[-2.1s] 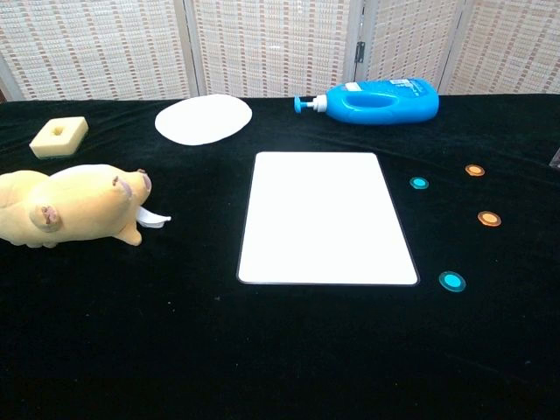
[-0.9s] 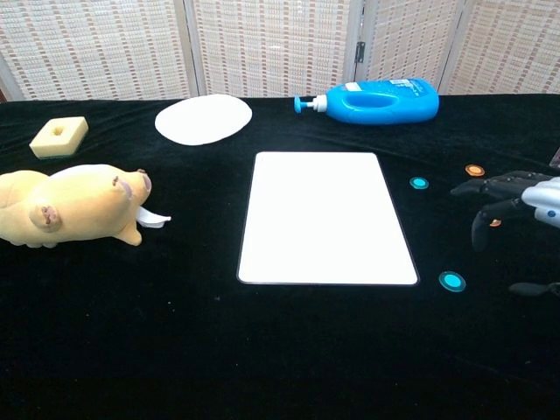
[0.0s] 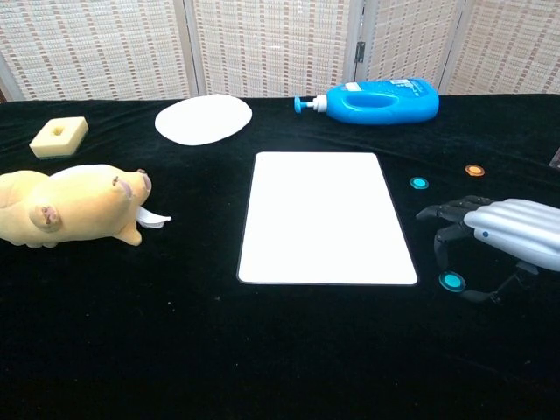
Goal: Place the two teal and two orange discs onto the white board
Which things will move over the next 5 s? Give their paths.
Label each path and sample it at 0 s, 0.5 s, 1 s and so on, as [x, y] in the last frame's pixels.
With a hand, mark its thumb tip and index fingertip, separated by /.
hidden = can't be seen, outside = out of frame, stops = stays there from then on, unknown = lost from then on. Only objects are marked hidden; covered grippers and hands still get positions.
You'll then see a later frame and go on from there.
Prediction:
teal disc: [452, 281] [455, 280] [399, 248] [330, 253] [317, 256] stops
teal disc: [419, 183] [419, 183] hidden hidden [419, 183] [419, 183] [419, 182] [419, 181] [402, 197] [374, 225] [357, 248]
robot hand: [462, 295]/[444, 268] [463, 295]/[448, 268] [407, 263]/[392, 236] [340, 255]/[309, 216] [373, 210]/[342, 159] [430, 187]/[411, 155] [425, 189]/[415, 172] [420, 188]/[411, 175] [404, 207]/[393, 192] [378, 238]/[362, 221] [362, 261]/[344, 243]

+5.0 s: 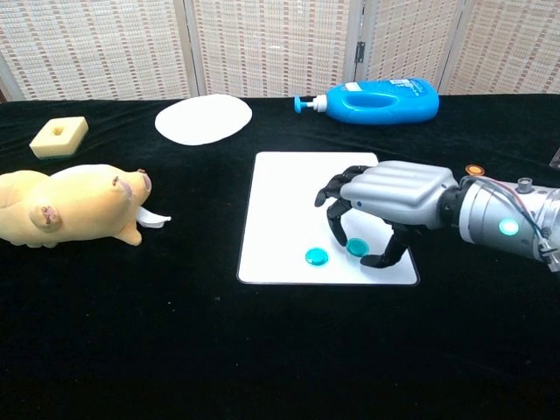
teal disc: [357, 248] [350, 253] [348, 258] stops
orange disc: hidden hidden hidden [489, 219] [489, 219] [489, 219] [487, 219] [472, 207] [397, 198] [316, 205] [310, 207]
robot hand: [362, 261]/[344, 243] [356, 266]/[338, 249] [367, 244]/[331, 213] [480, 201]/[455, 175] [511, 223]/[490, 200] [499, 229]/[482, 209] [494, 229]/[477, 211] [477, 218]/[460, 201] [403, 209]/[386, 194] [321, 215]/[306, 202] [346, 192]/[329, 174]

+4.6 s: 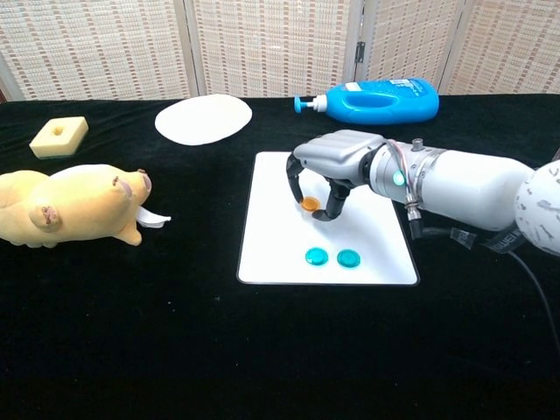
orange disc: hidden hidden [474, 171] [474, 171] [474, 171] [474, 171] [474, 171] [474, 171] [458, 164] [386, 187] [350, 201]
robot hand: [314, 214]/[300, 201] [358, 184]/[339, 164] [405, 154]/[383, 127] [455, 163]/[437, 140] [481, 172]/[465, 153] [485, 175]/[469, 159] [482, 178]/[468, 162] [480, 178]/[469, 164] [465, 171]/[451, 157] [393, 196]/[377, 182] [356, 210]/[340, 197]

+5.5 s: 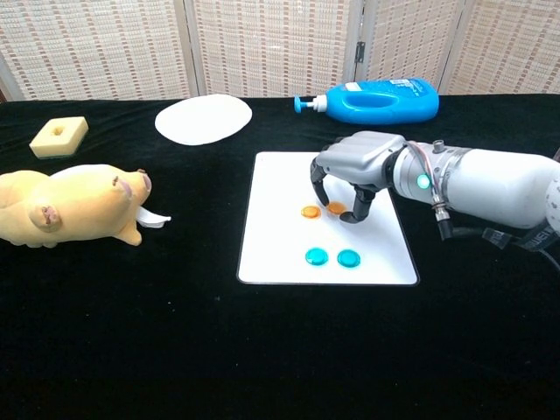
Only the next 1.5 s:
robot hand: [342, 217]/[326, 204] [341, 209]/[316, 189] [454, 125]/[420, 76] outside

